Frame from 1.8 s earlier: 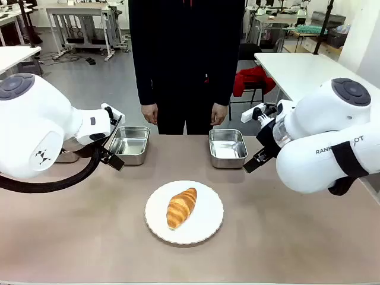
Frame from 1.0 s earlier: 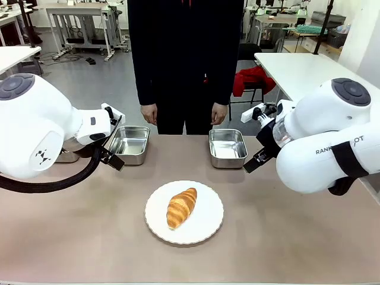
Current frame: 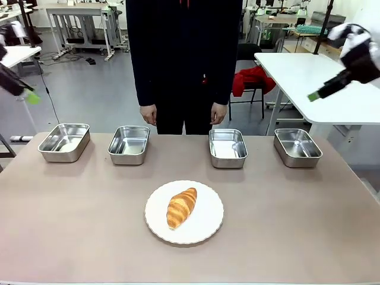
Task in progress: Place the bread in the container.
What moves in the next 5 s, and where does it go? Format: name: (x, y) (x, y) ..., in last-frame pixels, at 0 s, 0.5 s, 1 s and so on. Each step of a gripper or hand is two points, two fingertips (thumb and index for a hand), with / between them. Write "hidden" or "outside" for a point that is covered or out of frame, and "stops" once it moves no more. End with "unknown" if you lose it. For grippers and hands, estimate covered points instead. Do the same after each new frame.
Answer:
robot's left gripper: (40, 103)/(35, 93) (15, 97)/(12, 86) (2, 91)/outside outside outside outside outside stops
robot's right gripper: (325, 89)/(308, 100) (336, 98)/(324, 110) (355, 88)/(343, 100) outside outside outside stops

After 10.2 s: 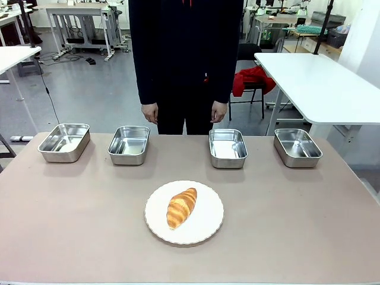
hand on the left: (157, 120)/(156, 124) (157, 119)/(157, 123) (156, 119)/(156, 123) (158, 119)/(157, 124) (159, 119)/(157, 125) (159, 119)/(158, 125) (159, 119)/(159, 125) (159, 119)/(159, 125) (159, 119)/(158, 125) (143, 118)/(139, 123) (105, 115)/(91, 119)

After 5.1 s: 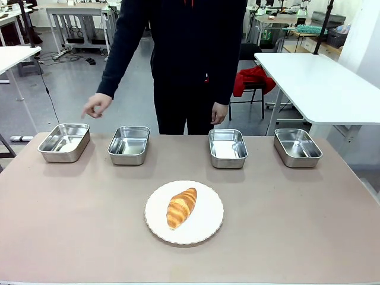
hand on the right: (213, 121)/(211, 123) (224, 118)/(222, 121) (232, 116)/(230, 119) (227, 115)/(226, 119) (220, 117)/(219, 120) (217, 119)/(216, 122) (215, 120)/(213, 123) stops
robot's left gripper: outside outside outside outside outside (77, 137)/(65, 122) (121, 183)/(107, 166) (120, 178)/(106, 161) (161, 182)/(142, 169) (181, 196)/(159, 184) (190, 202)/(167, 189)

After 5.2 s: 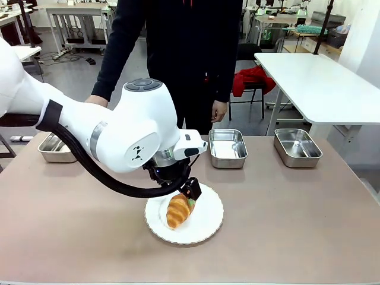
croissant: (181, 208) (182, 209) (183, 209) (183, 208) (181, 195) (151, 133) (90, 107) (81, 108) (68, 111) (55, 123) (61, 131)
robot's left gripper: (192, 205)/(168, 192) (192, 218)/(169, 204) (192, 220)/(176, 210) (189, 218)/(177, 209) (190, 212)/(180, 206) (154, 130)/(143, 126) (95, 116)/(85, 113) (97, 117)/(87, 114) (71, 117)/(61, 116) (59, 131)/(50, 130) (66, 136)/(58, 135)

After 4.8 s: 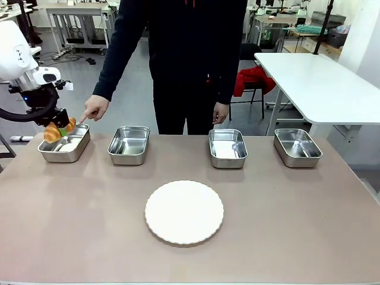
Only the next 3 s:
croissant: (59, 130) (62, 132) (65, 136) (68, 140) (69, 143) stops
hand on the left: (95, 120)/(79, 123) (95, 120)/(79, 123) (95, 120)/(79, 123) (95, 120)/(78, 123) (97, 121)/(80, 123) (110, 121)/(96, 121) (145, 118)/(140, 119)
robot's left gripper: (64, 136)/(56, 135) (68, 136)/(56, 135) (73, 136)/(58, 135) (73, 134)/(55, 132) (73, 134)/(55, 132) (75, 127)/(55, 124) (64, 120)/(39, 118)

